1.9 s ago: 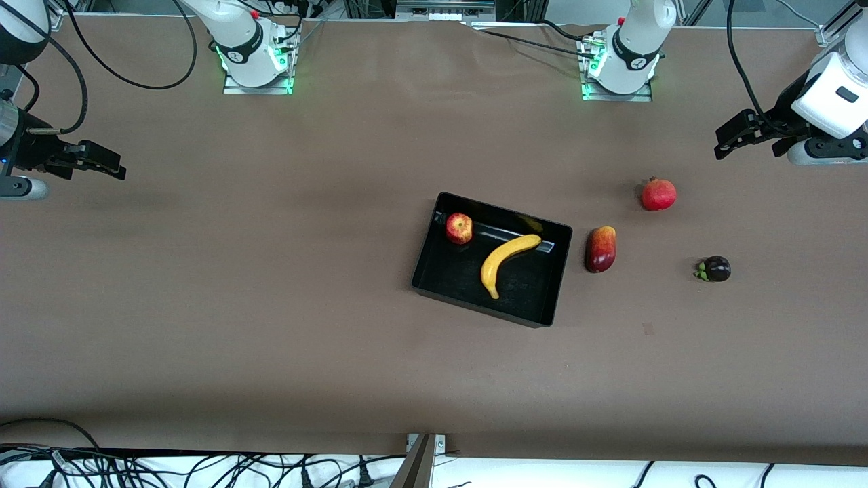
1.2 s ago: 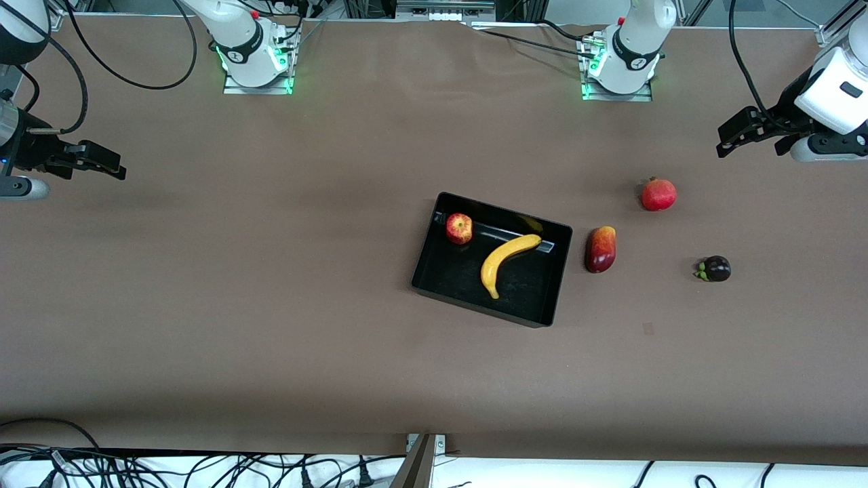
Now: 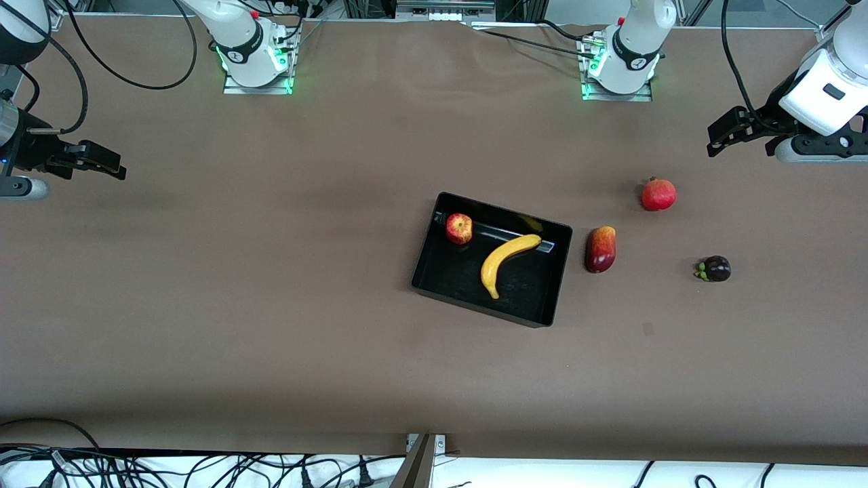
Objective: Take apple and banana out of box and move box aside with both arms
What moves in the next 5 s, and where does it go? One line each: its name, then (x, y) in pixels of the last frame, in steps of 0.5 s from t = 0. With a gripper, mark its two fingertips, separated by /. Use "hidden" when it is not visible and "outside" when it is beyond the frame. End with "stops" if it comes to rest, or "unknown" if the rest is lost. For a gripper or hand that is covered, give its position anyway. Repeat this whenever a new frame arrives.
red-yellow apple: (458, 228) (458, 228) (458, 228) (458, 228) hidden hidden hidden hidden hidden (628, 264) (642, 272)
robot's left gripper: (710, 153)/(763, 153) (706, 153)/(760, 153) (606, 169)/(655, 172) (477, 203)/(518, 205) (441, 213)/(477, 216) (442, 218)/(476, 222) (440, 222)/(470, 226) (446, 223)/(470, 226) (535, 242)/(563, 246) (627, 253)/(653, 262) (633, 264)/(656, 274)

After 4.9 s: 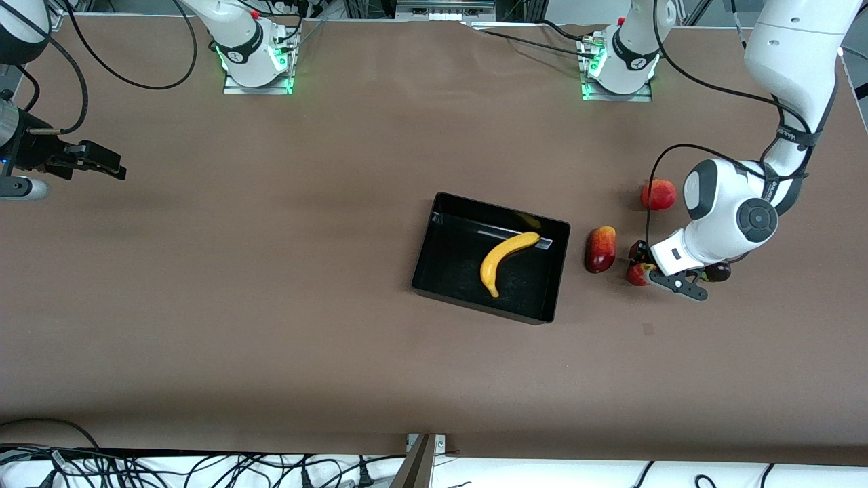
yellow banana: (505, 258) (505, 258) (505, 258) (505, 258) (505, 258) (505, 258) (506, 263) (506, 263) (506, 262) (514, 251) (521, 239)
robot's left gripper: (632, 263)/(656, 273) (624, 259)/(658, 275) (526, 227)/(556, 255) (495, 224)/(519, 252) (501, 237)/(521, 266) (502, 244)/(522, 273) (502, 244)/(521, 272) (499, 248)/(519, 276) (493, 247)/(508, 268) (499, 258)/(501, 261) (504, 247)/(505, 248)

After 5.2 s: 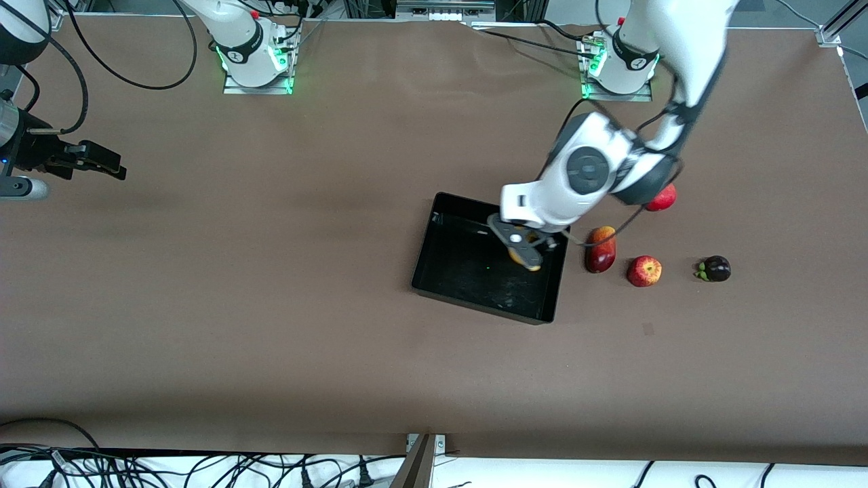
yellow banana: (540, 235) (669, 257) (694, 279) (690, 277) (675, 292) (666, 301) stops
black plastic box: (491, 258) (491, 258) (491, 258) (491, 258) (490, 258) (483, 263) (431, 269) (319, 268) (228, 253) (235, 244) (235, 244)
robot's left gripper: (521, 237)/(522, 238) (639, 259)/(641, 260) (675, 279)/(677, 281) (666, 281)/(667, 282) (666, 283)/(687, 292) (692, 273)/(727, 287) (731, 187)/(780, 207) (725, 153)/(781, 166) (726, 161)/(782, 172) stops
robot's right gripper: (73, 174)/(122, 175) (111, 175)/(159, 172) (250, 204)/(290, 213) (376, 214)/(411, 231) (411, 224)/(437, 235) (422, 235)/(424, 236) (366, 240)/(368, 241) (244, 248)/(246, 248) (155, 242)/(157, 242) (156, 232)/(167, 232) (96, 209)/(136, 207)

